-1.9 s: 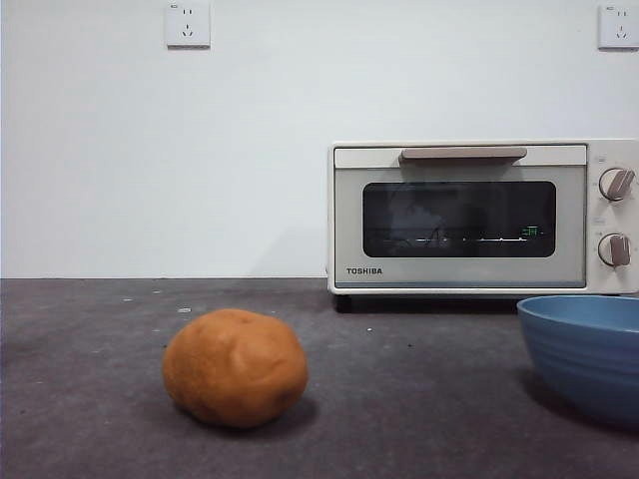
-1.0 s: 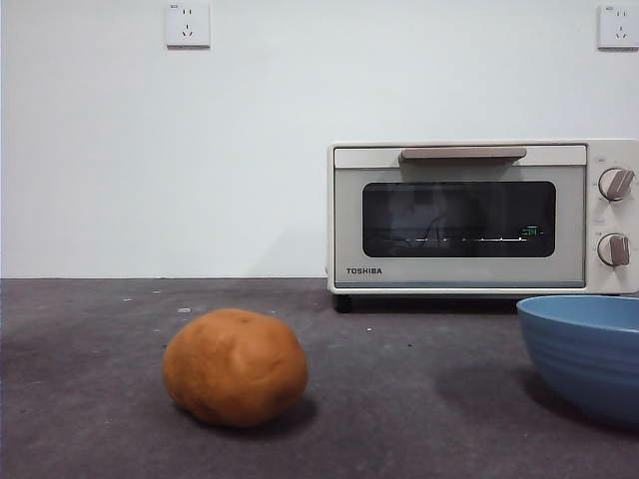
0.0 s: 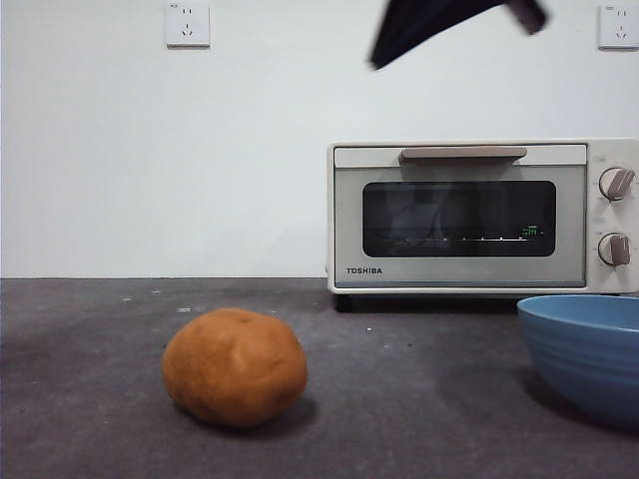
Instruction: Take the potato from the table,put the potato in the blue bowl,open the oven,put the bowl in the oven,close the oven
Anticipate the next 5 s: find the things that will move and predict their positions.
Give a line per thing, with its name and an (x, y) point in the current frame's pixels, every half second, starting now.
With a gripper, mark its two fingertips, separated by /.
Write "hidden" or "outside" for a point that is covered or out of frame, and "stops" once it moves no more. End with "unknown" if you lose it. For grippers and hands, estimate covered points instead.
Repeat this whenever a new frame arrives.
brown potato: (235, 368) (235, 368) (235, 368) (249, 333) (321, 149) (574, 96) (613, 269) (626, 319) (634, 348) stops
left gripper: outside outside outside outside outside outside outside outside (77, 91)/(80, 87) (271, 74)/(275, 70) (393, 83)/(397, 79)
right gripper: (370, 64)/(376, 69) (252, 201)/(332, 213) (177, 319)/(302, 324) (196, 342)/(310, 325) (290, 156)/(375, 133) (552, 100)/(623, 85) (593, 272)/(637, 256) (564, 237)/(637, 228) (572, 152)/(637, 148) (630, 41)/(637, 38) outside

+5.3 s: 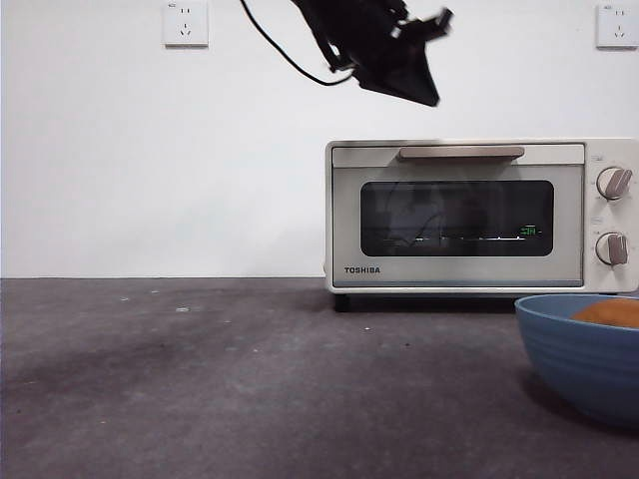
oven door with glass window: (459, 217) (459, 217) (461, 217) (468, 219) (469, 221) (474, 229) (483, 250) (487, 263) (489, 297) stops
left gripper: (434, 106)/(438, 102) (431, 149)/(436, 147) (437, 151)/(442, 148) (485, 167)/(490, 163) (488, 170)/(493, 166) (498, 192)/(504, 188) (471, 244)/(479, 239) (455, 273)/(462, 268) (432, 247)/(438, 243) (417, 136)/(426, 133) outside

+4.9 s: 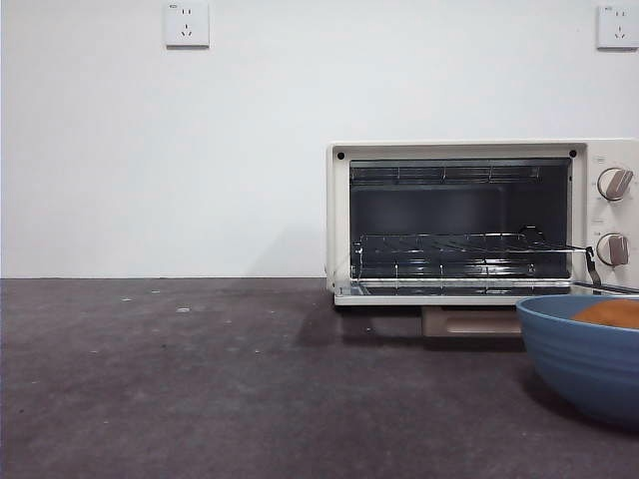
brown potato: (634, 348) (628, 348) (616, 345) hidden hidden hidden hidden hidden hidden hidden hidden
blue bowl: (629, 359) (629, 359) (623, 323) (577, 230) (492, 167) (463, 216) (466, 219) (457, 220) stops
right gripper: outside outside outside outside (545, 168)/(549, 170) (510, 212)/(517, 215) (505, 199)/(523, 206) (498, 156)/(534, 164) outside outside outside

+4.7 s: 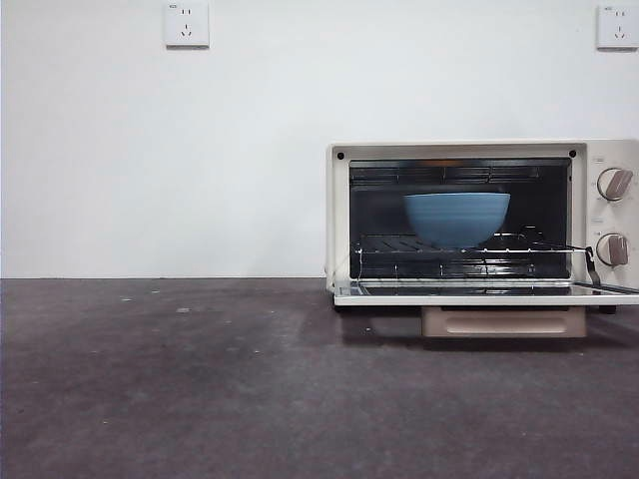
blue bowl: (457, 220) (457, 220) (457, 220) (457, 220) (457, 220) (457, 220) (457, 217) (456, 214) (448, 204) (444, 206) (442, 208)
oven door with glass window: (489, 298) (489, 298) (489, 298) (489, 298) (489, 298) (489, 298) (489, 293) (487, 279) (473, 224) (463, 217) (459, 217)
left gripper: outside outside (261, 21)/(265, 16) (249, 191)/(253, 187) (277, 289)/(281, 285) (324, 307)/(328, 304) (336, 309)/(340, 306) (349, 298)/(353, 294) (363, 210)/(366, 206) (340, 179)/(343, 176) outside

